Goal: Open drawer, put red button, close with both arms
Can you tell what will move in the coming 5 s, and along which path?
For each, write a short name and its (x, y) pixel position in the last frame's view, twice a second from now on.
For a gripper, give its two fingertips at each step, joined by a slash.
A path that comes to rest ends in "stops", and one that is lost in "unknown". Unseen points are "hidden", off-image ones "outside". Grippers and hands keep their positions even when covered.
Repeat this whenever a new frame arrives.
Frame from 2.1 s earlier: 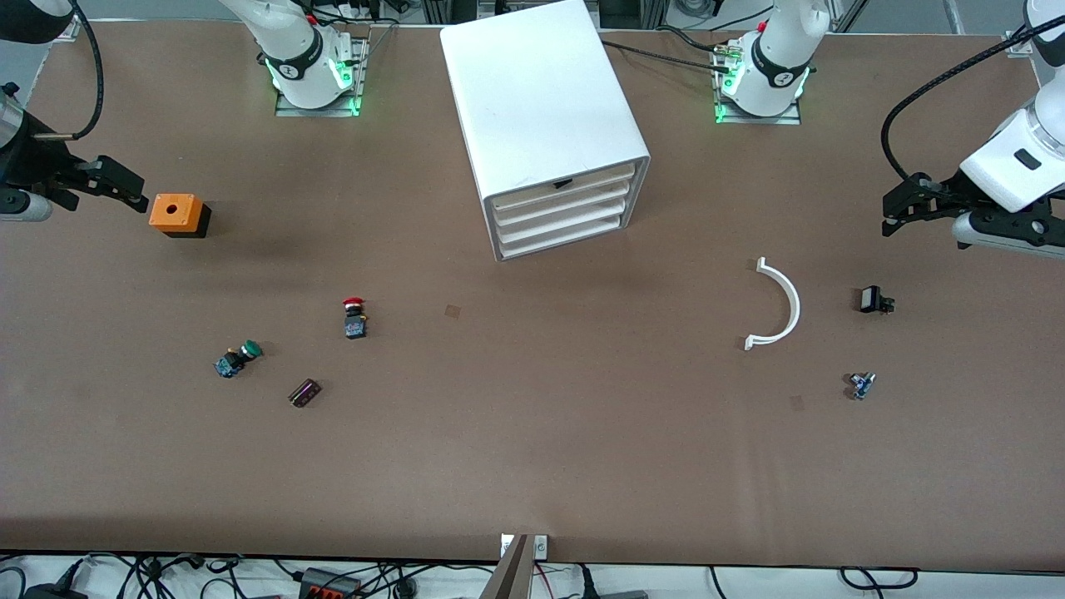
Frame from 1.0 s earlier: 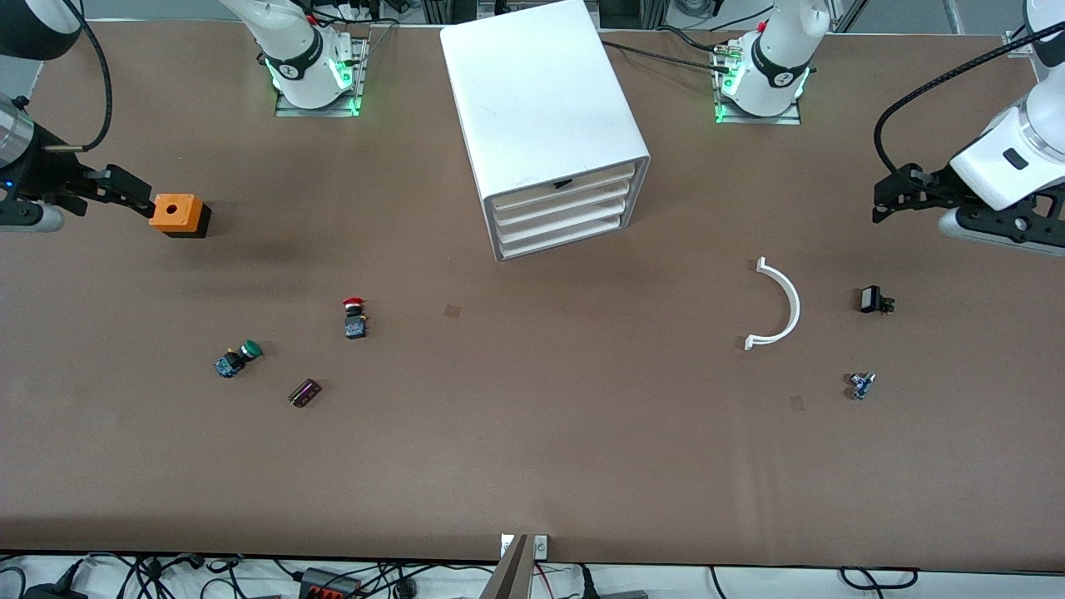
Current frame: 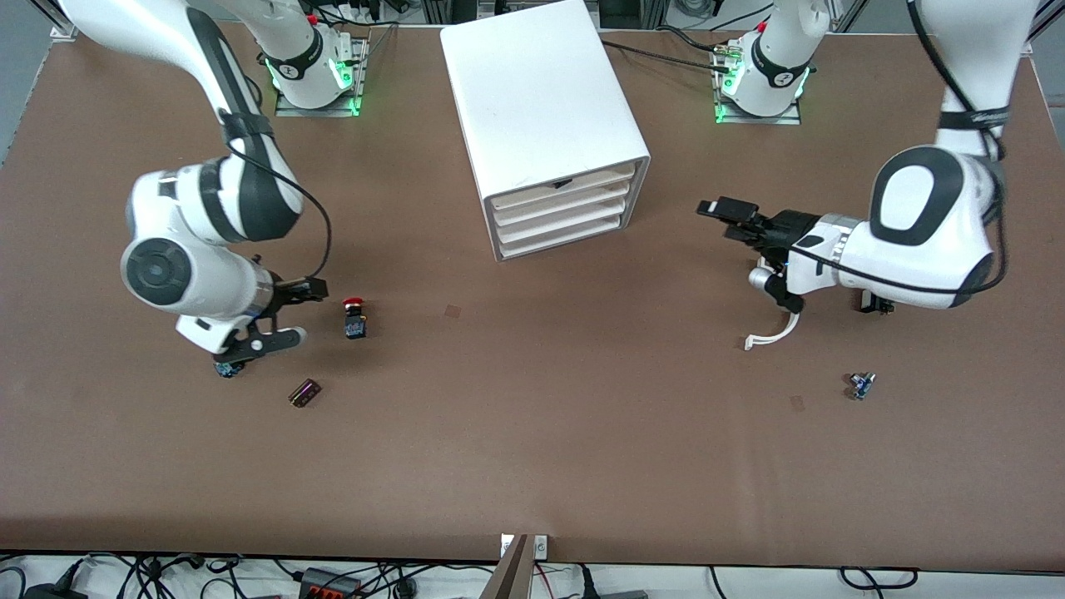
red push button: (354, 318) (354, 318) (354, 318) (354, 318) (354, 318) (354, 318) (354, 321) (352, 330) (378, 321) (467, 276) (516, 253)
white cabinet drawer: (564, 190) (564, 190) (564, 190) (564, 192) (566, 197) (571, 218) (574, 228) stops
robot's left gripper: (700, 207)/(725, 230) (637, 209)/(645, 229) (606, 197)/(609, 217) (587, 196)/(588, 201) (589, 199)/(590, 204) (607, 241)/(608, 245) (615, 255)/(618, 268) (648, 284)/(669, 292) (723, 320)/(766, 322) (789, 350)/(835, 349) (794, 351)/(839, 349)
robot's right gripper: (266, 307)/(316, 296) (311, 324)/(356, 312) (322, 324)/(365, 311) (332, 320)/(371, 310) (336, 319)/(370, 310) (339, 318)/(369, 310) (345, 318)/(362, 313) (346, 337)/(365, 331) (358, 334)/(380, 325) (456, 287)/(477, 275) (511, 283)/(533, 274)

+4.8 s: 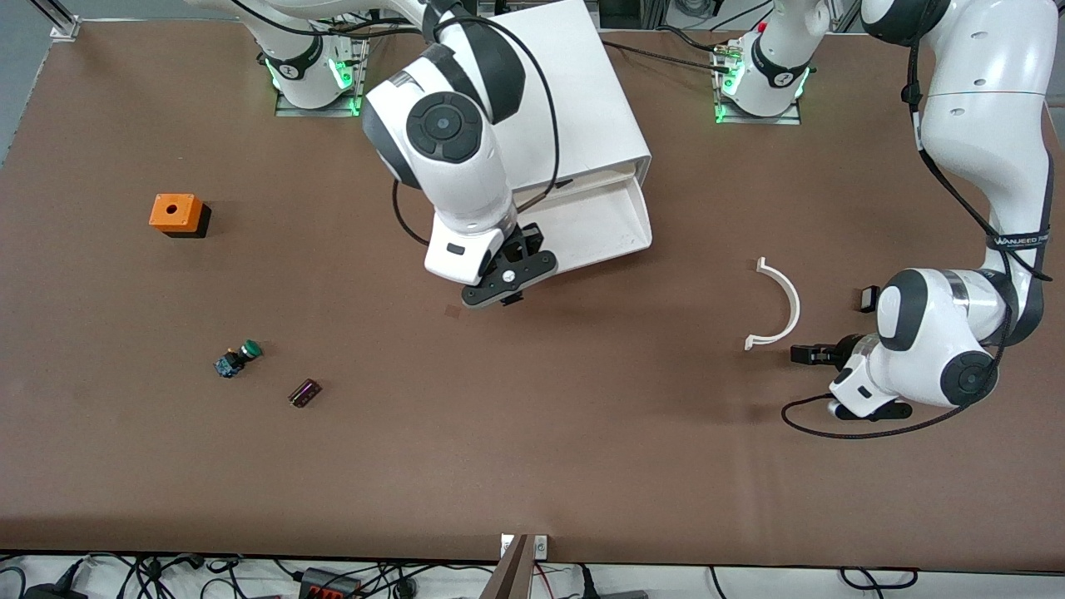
red push button: (516, 253) hidden hidden hidden hidden hidden hidden (569, 233) stops
robot's left gripper: (794, 351)/(839, 349) (794, 351)/(839, 350) (794, 351)/(839, 350) (794, 351)/(839, 350) (793, 351)/(838, 350) (793, 351)/(838, 350) (793, 351)/(838, 350) (787, 348)/(831, 348) (719, 339)/(762, 334) (631, 312)/(675, 299) (582, 282)/(625, 270)
robot's right gripper: (491, 283)/(514, 272) (540, 267)/(561, 258) (555, 256)/(574, 246) (556, 245)/(575, 235) (559, 237)/(577, 228) (555, 239)/(581, 225) (523, 281)/(572, 264) (382, 338)/(441, 335) (253, 361)/(315, 363) (185, 360)/(246, 367) (86, 317)/(144, 324)

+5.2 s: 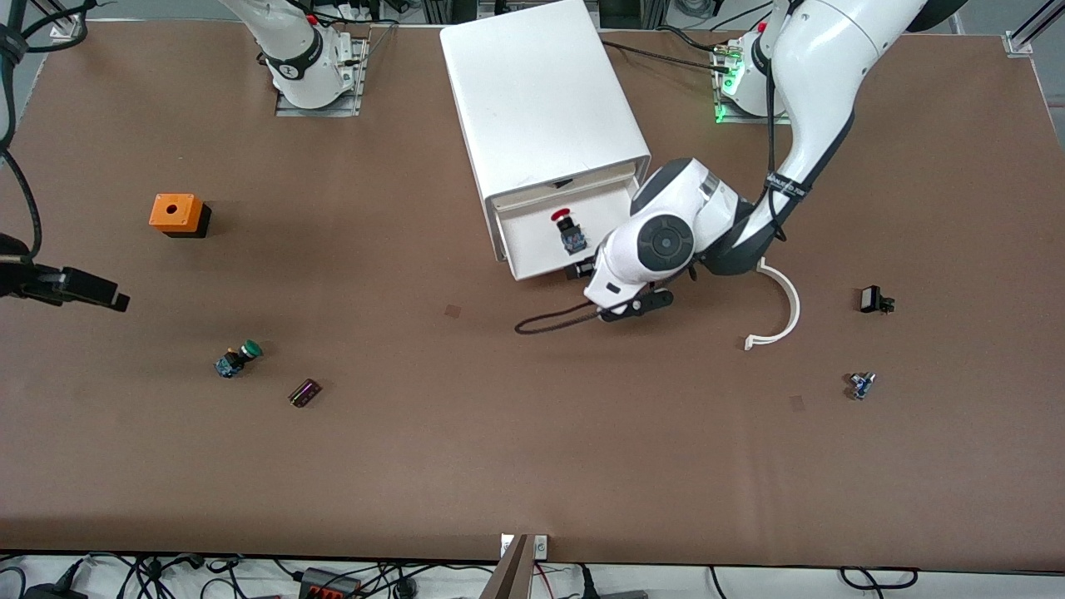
red push button: (569, 231) (561, 209) (558, 200) stops
white cabinet drawer: (574, 226) (568, 208) (565, 199) (565, 194) stops
robot's left gripper: (577, 271)/(620, 259) (565, 242)/(608, 233) (558, 228)/(602, 219) (558, 226)/(601, 217) (557, 223)/(600, 215) (557, 223)/(600, 214) (557, 222)/(600, 214) (588, 250)/(635, 239) (721, 289)/(779, 284) (864, 268)/(934, 281) (925, 238)/(994, 254)
robot's right gripper: (68, 300)/(126, 306) (70, 266)/(132, 270) (85, 236)/(146, 239) (87, 231)/(148, 234) (85, 224)/(146, 227) stops

